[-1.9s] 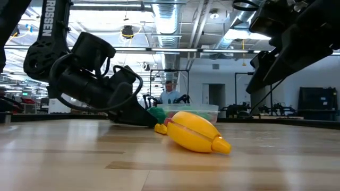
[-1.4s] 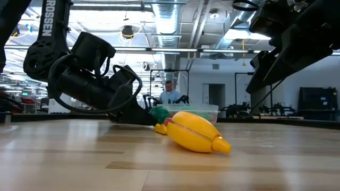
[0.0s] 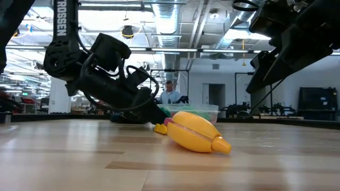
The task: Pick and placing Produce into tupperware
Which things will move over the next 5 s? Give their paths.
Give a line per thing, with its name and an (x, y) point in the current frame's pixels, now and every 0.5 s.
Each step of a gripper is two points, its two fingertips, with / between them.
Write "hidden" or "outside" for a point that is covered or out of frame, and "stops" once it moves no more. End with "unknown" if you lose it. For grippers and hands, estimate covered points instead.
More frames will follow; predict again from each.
green toy pepper: (161, 116) (161, 116) (163, 113) (166, 102) (170, 81) (181, 79) (181, 81) (182, 79) (186, 84) (186, 93) (183, 100)
robot's left gripper: (160, 121)/(169, 122) (161, 122)/(167, 123) (164, 120)/(170, 120) (169, 105)/(174, 103) (170, 79)/(176, 79) (182, 83)/(186, 84) (182, 86)/(185, 86) (184, 83)/(186, 83) (187, 84)/(190, 83) (188, 97)/(190, 97) (186, 101)/(187, 102)

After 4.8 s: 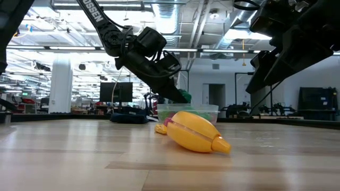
green toy pepper: (183, 98) (183, 103) stops
robot's left gripper: (185, 102)/(186, 103) (188, 98)/(190, 99) (193, 85)/(192, 82) (163, 74)/(143, 64) (98, 110)/(72, 101) (90, 90)/(69, 84) (94, 51)/(78, 41) (90, 55)/(73, 46) stops
robot's right gripper: (265, 84)/(248, 92) (265, 84)/(248, 92) (266, 85)/(249, 92) (256, 99)/(245, 105) (233, 84)/(222, 92) (217, 98)/(211, 103) (201, 107)/(197, 110) (176, 129)/(175, 127) (172, 128)/(173, 127) (169, 125)/(171, 125) (163, 128)/(166, 128)

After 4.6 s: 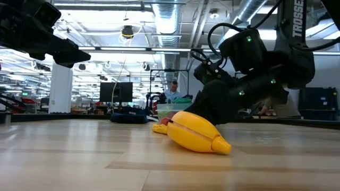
pinkish red toy fruit: (167, 124) (167, 124) (167, 124) (167, 124) (167, 124) (172, 111) (186, 87) (205, 76) (207, 80) (207, 84) (206, 85)
robot's right gripper: (169, 125)/(171, 125) (160, 130)/(163, 129) (161, 131)/(164, 130) (163, 132)/(163, 132) (163, 132)/(163, 132) (169, 124)/(167, 125) (181, 89)/(179, 90) (204, 80)/(204, 79) (202, 84)/(204, 83) (203, 89)/(205, 87) (203, 90)/(204, 89)

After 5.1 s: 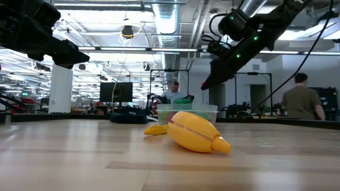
pinkish red toy fruit: (206, 85) (200, 96) hidden hidden hidden hidden hidden hidden hidden hidden hidden
robot's left gripper: (88, 57)/(71, 48) (88, 57)/(71, 48) (88, 57)/(71, 48) (88, 57)/(71, 48) (89, 54)/(72, 44) (94, 60)/(78, 52) (106, 61)/(89, 50) (131, 65)/(124, 57) (144, 96)/(144, 91) (150, 117)/(157, 111) (152, 111)/(164, 103)
robot's right gripper: (202, 89)/(203, 89) (197, 97)/(199, 97) (195, 101)/(197, 100) (195, 102)/(197, 102) (191, 89)/(195, 90) (212, 56)/(213, 59) (254, 52)/(252, 58) (276, 60)/(270, 68) (278, 78)/(272, 84) (279, 85)/(272, 88) (277, 85)/(271, 88)

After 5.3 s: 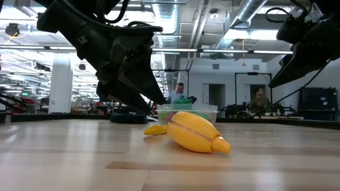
small yellow toy produce: (158, 129) (158, 129) (158, 129) (156, 129) (154, 129) (154, 129) (156, 121) (162, 100) (169, 80) (173, 68) hidden
robot's left gripper: (150, 110)/(163, 102) (150, 110)/(160, 105) (156, 125)/(166, 124) (148, 132)/(156, 136) (151, 132)/(155, 136) (151, 132)/(153, 135) (157, 130)/(158, 131) (167, 120)/(167, 121) (171, 72)/(172, 73) (166, 73)/(168, 74) (177, 80)/(178, 80)

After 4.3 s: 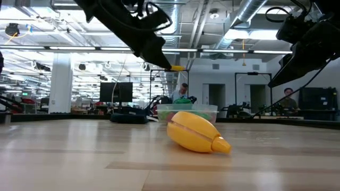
robot's left gripper: (168, 67)/(170, 67) (170, 78)/(172, 78) (181, 91)/(182, 91) (186, 86)/(187, 86) (184, 63)/(182, 63) (128, 93)/(124, 92) (117, 91)/(114, 91) (104, 63)/(103, 62) (97, 67)/(96, 67) stops
robot's right gripper: (275, 82)/(270, 86) (274, 82)/(269, 85) (273, 81)/(268, 85) (272, 79)/(267, 83) (267, 80)/(262, 84) (241, 74)/(236, 80) (199, 67)/(199, 77) (167, 77)/(178, 87) (169, 92)/(185, 99) (173, 83)/(193, 93) (176, 86)/(199, 99)

